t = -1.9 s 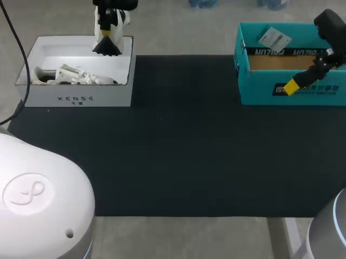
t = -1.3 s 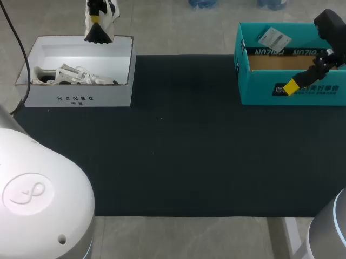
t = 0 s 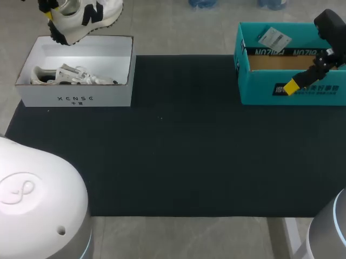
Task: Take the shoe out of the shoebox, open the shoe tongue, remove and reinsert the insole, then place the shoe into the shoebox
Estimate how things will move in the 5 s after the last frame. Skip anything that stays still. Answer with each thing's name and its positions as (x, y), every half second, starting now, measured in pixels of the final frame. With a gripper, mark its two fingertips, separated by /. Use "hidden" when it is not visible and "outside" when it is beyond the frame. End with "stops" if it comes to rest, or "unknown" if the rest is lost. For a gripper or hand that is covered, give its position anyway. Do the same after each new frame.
white sneaker with black logo: (85, 15) (86, 23) (86, 32) (84, 33) (80, 36) (79, 40) (81, 46) (83, 56) (85, 62) stops
robot's left gripper: (53, 18)/(51, 19) (45, 20)/(43, 21) (43, 21)/(41, 21) (43, 15)/(41, 15) (40, 20)/(38, 20) (40, 23)/(38, 23) (45, 34)/(43, 33) (46, 44)/(45, 43) (49, 53)/(48, 52) (56, 50)/(45, 49) (53, 42)/(32, 39)

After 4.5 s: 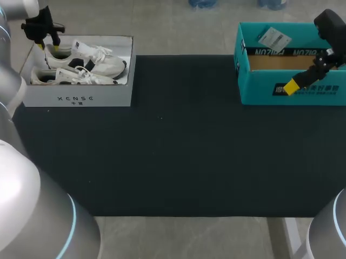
white sneaker with black logo: (75, 83) (75, 83) (75, 83) (75, 83) (75, 83) (75, 83) (75, 83) (75, 83) (76, 83) (79, 80) (75, 66)
robot's left gripper: (56, 50)/(45, 49) (53, 42)/(32, 39) (49, 34)/(27, 32) (49, 34)/(27, 32) (45, 45)/(23, 44) (42, 65)/(19, 65) (49, 73)/(25, 73) (51, 75)/(27, 75) (45, 77)/(34, 77) (41, 75)/(38, 75) (33, 53)/(31, 53)

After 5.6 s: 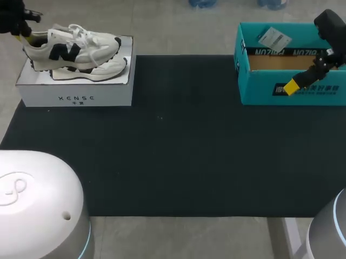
white sneaker with black logo: (71, 49) (70, 49) (98, 85) (135, 129) (164, 149) (177, 150) (184, 150) stops
robot's left gripper: (26, 41)/(24, 41) (26, 42)/(24, 41) (53, 73)/(51, 73) (88, 114)/(85, 114) (118, 135)/(116, 134) (133, 133)/(131, 133) (139, 136)/(137, 136) (141, 140)/(139, 139) (147, 139)/(137, 136) (136, 120)/(107, 118) (116, 115)/(89, 122)

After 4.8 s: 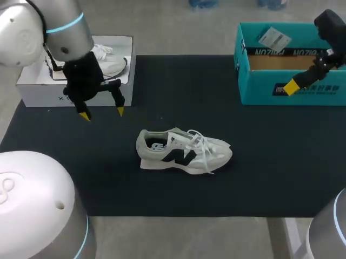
robot's left gripper: (120, 114)/(92, 119) (113, 115)/(88, 124) (93, 116)/(72, 135) (103, 116)/(88, 142) (100, 117)/(89, 143) (112, 131)/(105, 155) (118, 136)/(111, 159) (130, 143)/(125, 165) (135, 142)/(130, 165) (144, 144)/(141, 167) (148, 144)/(146, 165)

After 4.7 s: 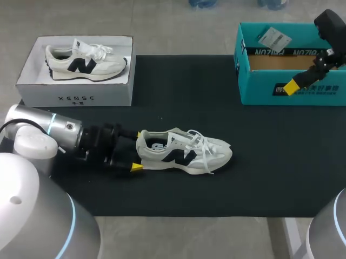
robot's right gripper: (287, 93)/(302, 87) (287, 93)/(302, 87) (287, 93)/(302, 87) (248, 87)/(273, 86) (186, 97)/(217, 99) (170, 98)/(200, 99) (168, 107)/(200, 109) (158, 131)/(187, 132) (155, 140)/(184, 138) (164, 141)/(192, 139) (165, 138)/(192, 135)

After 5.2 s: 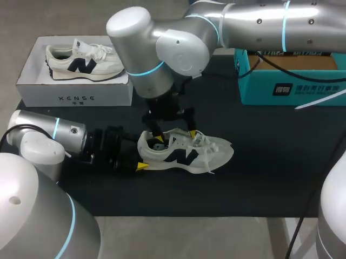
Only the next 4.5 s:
robot's right gripper: (164, 141)/(190, 137) (171, 149)/(192, 147) (194, 146)/(196, 146) (190, 142)/(198, 141) (204, 139)/(205, 139) (203, 138)/(208, 138) (189, 121)/(215, 116) (182, 128)/(203, 117) (181, 127)/(187, 115) (177, 129)/(177, 128)

